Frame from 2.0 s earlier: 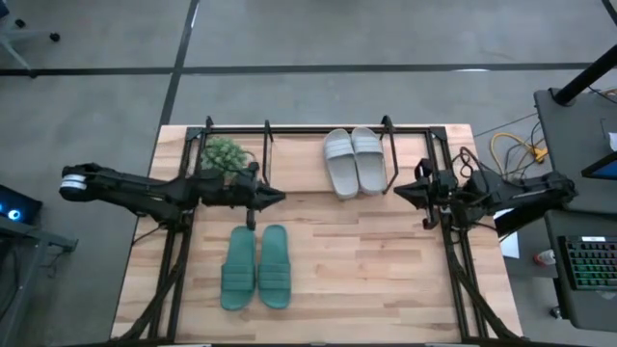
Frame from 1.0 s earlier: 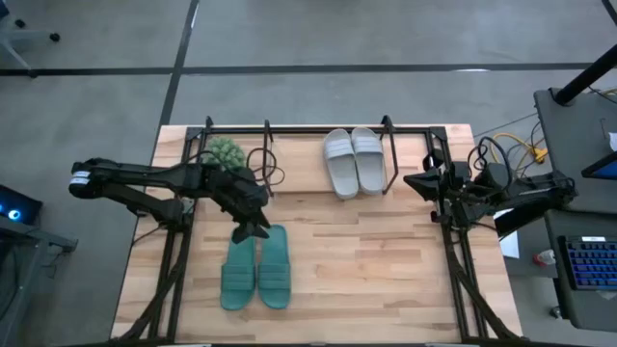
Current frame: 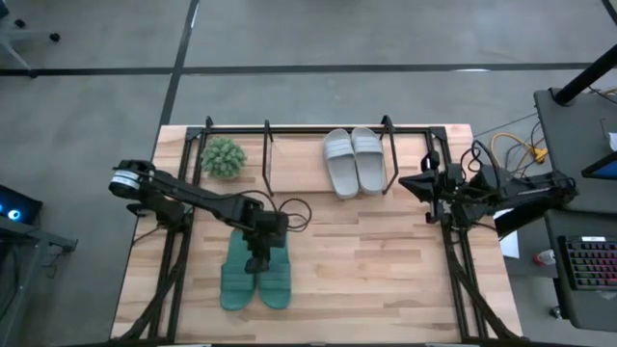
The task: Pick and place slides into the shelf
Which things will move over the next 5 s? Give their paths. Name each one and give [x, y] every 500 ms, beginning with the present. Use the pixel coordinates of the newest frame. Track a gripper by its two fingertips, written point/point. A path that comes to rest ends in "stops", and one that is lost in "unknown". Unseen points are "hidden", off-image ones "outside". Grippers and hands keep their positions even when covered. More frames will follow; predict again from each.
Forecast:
green slide sandal: [275, 267] [275, 267] [275, 266] [278, 263] [290, 254] [300, 225] [300, 191] [297, 161] [291, 162] [289, 155] [288, 155]
robot's left gripper: [269, 261]/[268, 270] [273, 268]/[271, 276] [272, 270]/[271, 276] [271, 272]/[271, 272] [287, 264]/[287, 264] [296, 233]/[296, 233] [298, 190]/[298, 190] [293, 165]/[293, 165] [285, 170]/[285, 170] [284, 161]/[284, 161] [281, 165]/[281, 165]

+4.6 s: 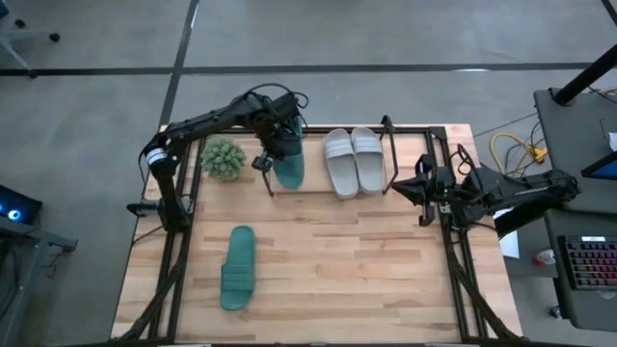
green slide sandal: [288, 152] [288, 155] [287, 158] [286, 161] stops
robot's left gripper: [283, 159]/[283, 159] [280, 166]/[280, 166] [281, 166]/[281, 166] [282, 163]/[282, 163] [282, 161]/[282, 162] [282, 158]/[281, 162] [285, 152]/[284, 157] [295, 143]/[294, 149] [282, 142]/[282, 149] [263, 172]/[263, 177] [252, 203]/[252, 207]

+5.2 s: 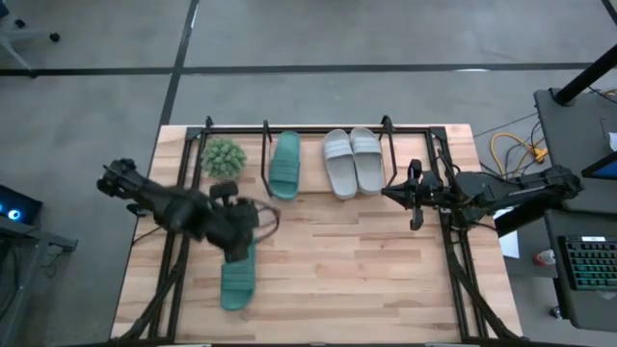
robot's left gripper: [250, 221]/[251, 226] [244, 274]/[245, 278] [231, 293]/[232, 297] [230, 292]/[232, 295] [230, 287]/[232, 291] [237, 286]/[237, 286] [245, 279]/[245, 279] [246, 288]/[246, 289] [249, 282]/[256, 298] [243, 271]/[249, 285] [240, 275]/[245, 288]

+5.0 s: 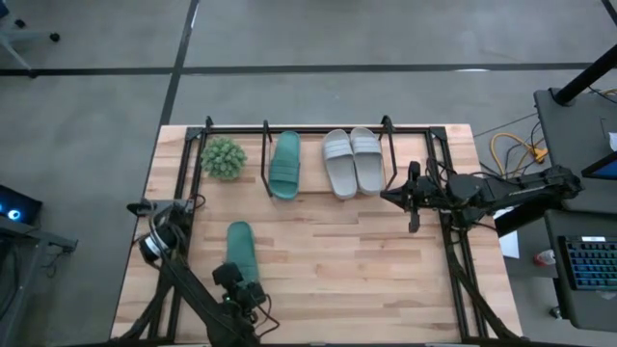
green slide sandal: [242, 263] [242, 263] [239, 259] [239, 254] [239, 254] [257, 254] [278, 232] [299, 207] [317, 178] [323, 164] [322, 159]
robot's left gripper: [240, 275]/[245, 288] [238, 274]/[242, 286] [237, 270]/[241, 281] [236, 259]/[241, 269] [238, 261]/[238, 261] [253, 254]/[253, 254] [272, 242]/[272, 242] [291, 210]/[291, 210] [312, 183]/[312, 183] [316, 160]/[316, 160] [318, 164]/[318, 164]
robot's right gripper: [380, 195]/[380, 195] [380, 195]/[380, 194] [380, 194]/[380, 194] [380, 194]/[380, 194] [380, 194]/[380, 194] [380, 194]/[380, 194] [380, 194]/[380, 194] [381, 188]/[381, 188] [389, 171]/[389, 171] stops

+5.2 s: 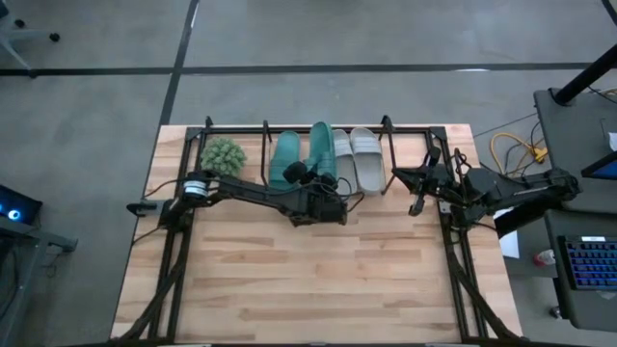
robot's left gripper: [316, 165]/[316, 165] [308, 166]/[308, 166] [308, 169]/[308, 169] [306, 169]/[310, 173] [305, 168]/[315, 178] [308, 162]/[318, 176] [309, 170]/[317, 185] [305, 162]/[314, 178] [296, 146]/[309, 163] [285, 138]/[298, 156] [263, 125]/[277, 142]
robot's right gripper: [392, 170]/[392, 170] [392, 170]/[392, 170] [392, 170]/[392, 170] [392, 170]/[392, 170] [392, 170]/[392, 170] [392, 170]/[392, 170] [392, 170]/[392, 170] [391, 170]/[391, 170] [375, 184]/[376, 180] [357, 174]/[364, 161] [335, 158]/[338, 148]

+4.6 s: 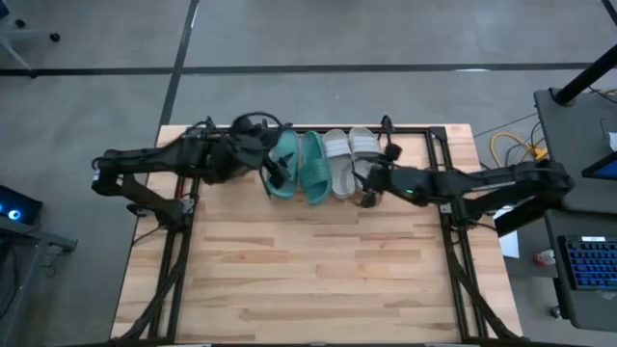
robot's left gripper: [279, 134]/[293, 151] [260, 124]/[275, 141] [256, 124]/[271, 141] stops
robot's right gripper: [353, 171]/[359, 158] [334, 161]/[336, 151] [340, 159]/[341, 152] [339, 156]/[340, 151] [343, 149]/[343, 149] [347, 148]/[347, 148] [348, 148]/[348, 148] [352, 153]/[353, 146] [350, 162]/[353, 154] [344, 193]/[345, 186] [343, 196]/[343, 189]

